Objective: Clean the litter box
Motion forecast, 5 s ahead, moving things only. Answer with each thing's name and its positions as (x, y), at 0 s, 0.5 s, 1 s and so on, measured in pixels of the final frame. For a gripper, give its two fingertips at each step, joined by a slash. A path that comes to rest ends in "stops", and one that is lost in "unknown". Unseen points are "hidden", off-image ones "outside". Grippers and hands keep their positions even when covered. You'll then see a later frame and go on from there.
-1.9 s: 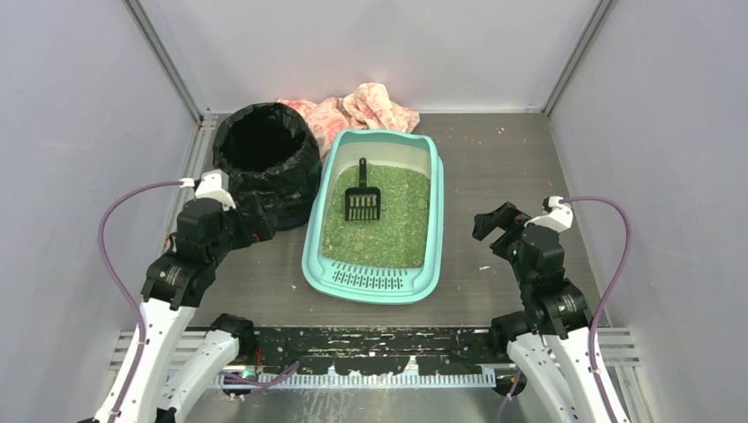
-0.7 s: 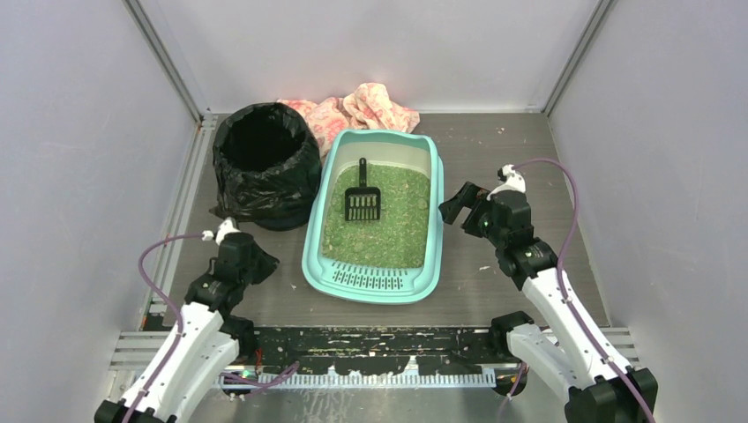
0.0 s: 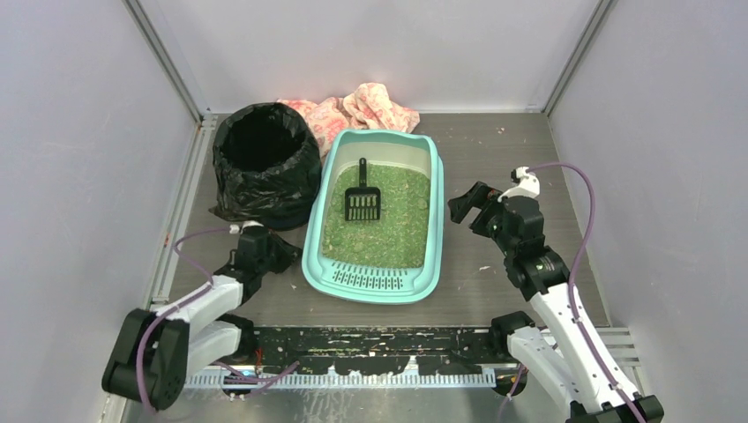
teal litter box: (375, 216) (383, 216) (396, 216) (407, 216) stops
black slotted litter scoop: (362, 197) (366, 199) (374, 200) (381, 201) (381, 201) (381, 201) (381, 201) (381, 201) (385, 204) (394, 197) (392, 199)
robot's left gripper: (300, 251)/(301, 251) (324, 244)/(324, 243) (347, 238)/(347, 237) (307, 240)/(321, 231) (268, 255)/(296, 245) (259, 241)/(288, 235) (260, 243)/(291, 237) (260, 243)/(290, 237) (259, 243)/(290, 238) (262, 243)/(292, 238) (304, 227)/(327, 226)
robot's right gripper: (451, 201)/(481, 212) (459, 202)/(490, 214) (462, 203)/(493, 215) (451, 194)/(481, 205) (405, 157)/(437, 162) (380, 155)/(406, 155) (358, 169)/(381, 166) (364, 177)/(381, 175) (376, 181)/(383, 180) (387, 167)/(395, 167) (387, 161)/(395, 160)

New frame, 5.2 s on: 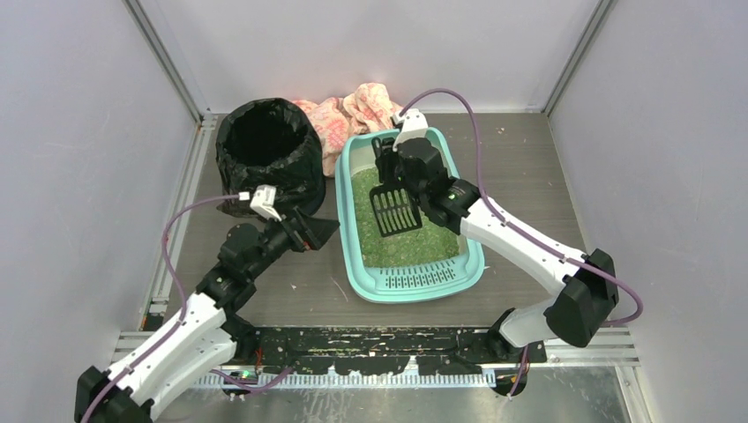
black slotted litter scoop: (392, 200) (376, 204) (361, 203) (358, 207) (358, 217) (361, 233) (366, 253) (373, 263) (374, 264) (374, 262) (375, 233)
robot's left gripper: (316, 221)/(337, 221) (347, 213)/(365, 219) (354, 221)/(375, 226) (357, 216)/(360, 216) (358, 221)/(362, 221) (357, 238)/(361, 241) (361, 260)/(364, 264) (367, 264)/(369, 269) (368, 266)/(370, 271) (367, 262)/(370, 268) (341, 243)/(356, 265)
robot's right gripper: (380, 160)/(388, 159) (359, 162)/(367, 159) (340, 166)/(348, 163) (338, 169)/(346, 166) (341, 173)/(353, 168) (371, 178)/(403, 158) (384, 238)/(396, 207) (381, 243)/(389, 216) (373, 235)/(379, 217) (374, 229)/(375, 226) (384, 206)/(386, 203)

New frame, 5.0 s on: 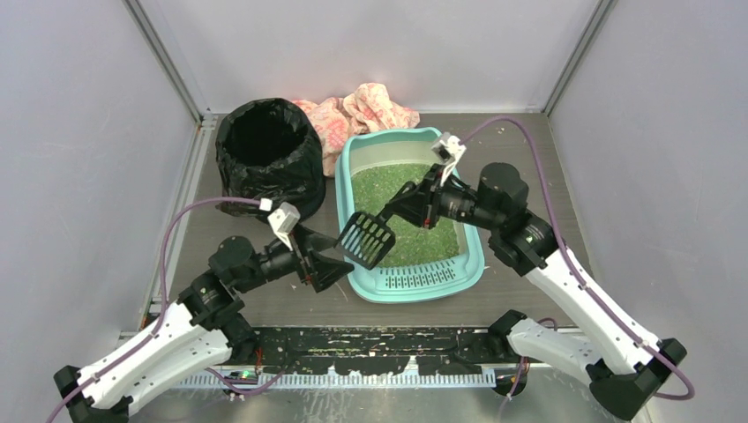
black slotted litter scoop: (375, 231) (393, 178) (395, 174) (398, 182) (400, 193) (397, 204) (392, 220) (394, 221) (396, 211) stops
robot's left gripper: (339, 243)/(355, 264) (341, 228)/(357, 243) (351, 195)/(364, 206) (372, 196)/(377, 201) (381, 193)/(382, 194) (385, 199)/(385, 199) (372, 210)/(373, 210) (377, 209)/(377, 209) (378, 200)/(378, 200) stops
robot's right gripper: (388, 202)/(390, 199) (426, 159)/(428, 158) (437, 151)/(437, 150) (437, 162)/(437, 161) (434, 171)/(435, 170) (432, 178)/(436, 173) (437, 196)/(447, 184) (435, 202)/(444, 189) (435, 204)/(444, 192) stops

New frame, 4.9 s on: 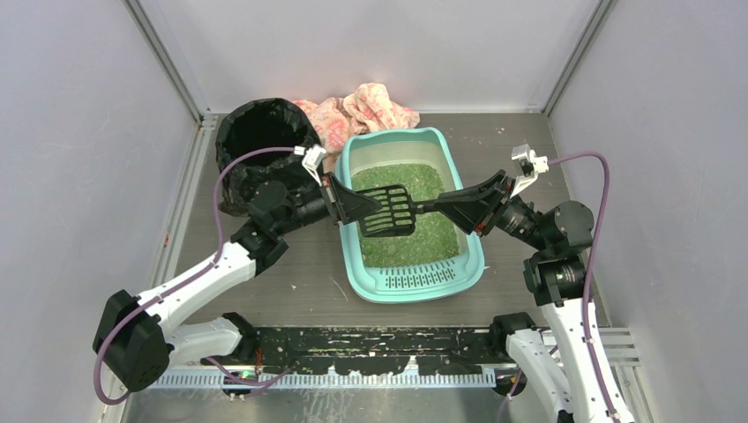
black slotted litter scoop: (397, 209) (397, 208) (397, 208) (397, 210) (397, 210) (398, 209) (405, 194) (429, 173) (424, 164) (408, 138) (426, 168)
robot's left gripper: (381, 203)/(381, 203) (381, 201)/(381, 201) (381, 202)/(381, 202) (381, 203)/(382, 203) (381, 204)/(381, 204) (381, 203)/(382, 204) (343, 203)/(363, 207) (310, 212)/(338, 216) (325, 160)/(356, 162) (312, 137)/(341, 134) (295, 135)/(327, 132)
robot's right gripper: (435, 199)/(439, 193) (435, 199)/(438, 195) (435, 201)/(438, 196) (435, 200)/(438, 195) (434, 200)/(437, 197) (435, 200)/(436, 197) (439, 187)/(442, 185) (456, 166)/(460, 167) (443, 154)/(447, 155) (417, 121)/(422, 121) (420, 151)/(426, 149)

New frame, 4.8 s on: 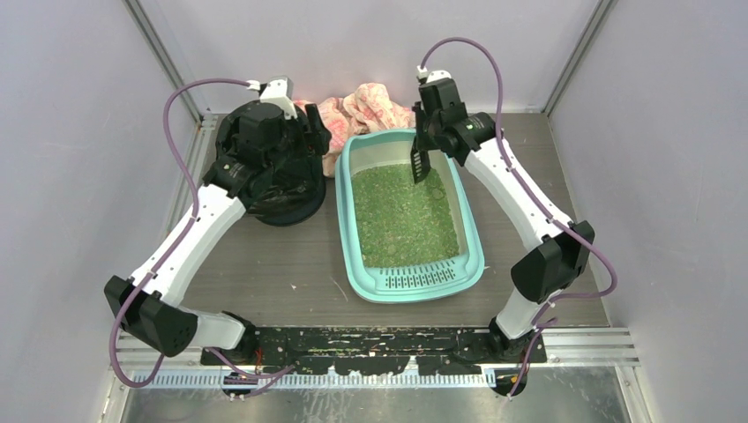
black slotted litter scoop: (421, 158) (432, 183) (432, 189) (423, 191) (410, 191) (398, 192) (393, 196) (391, 198) (391, 196) (402, 192) (414, 187)
robot's left gripper: (298, 135)/(330, 133) (296, 136)/(327, 133) (297, 139)/(329, 136) (298, 139)/(330, 137) (302, 141)/(333, 139) (303, 142)/(333, 140) (304, 142)/(334, 140) (307, 144)/(337, 143) (310, 145)/(339, 144) (309, 139)/(338, 137) (310, 139)/(339, 138)
robot's right gripper: (420, 139)/(427, 139) (422, 160)/(427, 158) (421, 166)/(426, 164) (415, 172)/(421, 169) (399, 173)/(404, 171) (402, 174)/(407, 174) (398, 180)/(403, 180) (397, 181)/(401, 182) (404, 178)/(408, 180) (420, 164)/(423, 165) (439, 173)/(441, 176)

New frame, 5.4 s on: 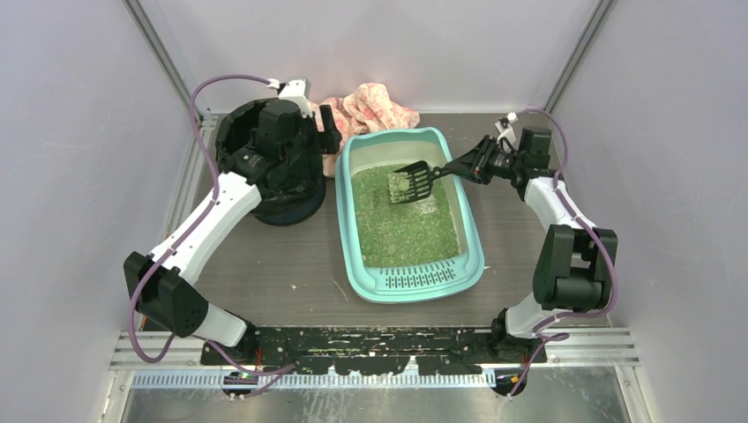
black slotted litter scoop: (418, 180) (421, 167) (420, 164) (420, 160) (412, 132) (396, 111) (382, 110) (372, 108) (341, 115) (309, 132) (309, 133)
bin with black bag liner: (270, 160) (270, 160) (270, 160) (270, 160) (270, 160) (270, 160) (270, 160) (278, 161) (292, 164) stops
green litter clump: (403, 185) (402, 171) (403, 169) (402, 165) (393, 139) (376, 118) (362, 118) (351, 116) (322, 125) (296, 144) hidden
robot's left gripper: (310, 136)/(339, 135) (316, 132)/(345, 131) (318, 129)/(347, 128) (317, 126)/(346, 123) (277, 106)/(309, 97) (199, 129)/(234, 114) (206, 150)/(237, 135) (229, 156)/(257, 141) (250, 171)/(279, 159) (237, 163)/(270, 155) (235, 158)/(268, 150)
robot's right gripper: (445, 166)/(447, 169) (451, 157)/(452, 160) (449, 156)/(450, 159) (449, 151)/(450, 154) (452, 112)/(453, 114) (423, 97)/(424, 100) (414, 95)/(415, 98) (407, 87)/(408, 89) (362, 95)/(364, 98) (330, 112)/(334, 113) (325, 112)/(330, 110)

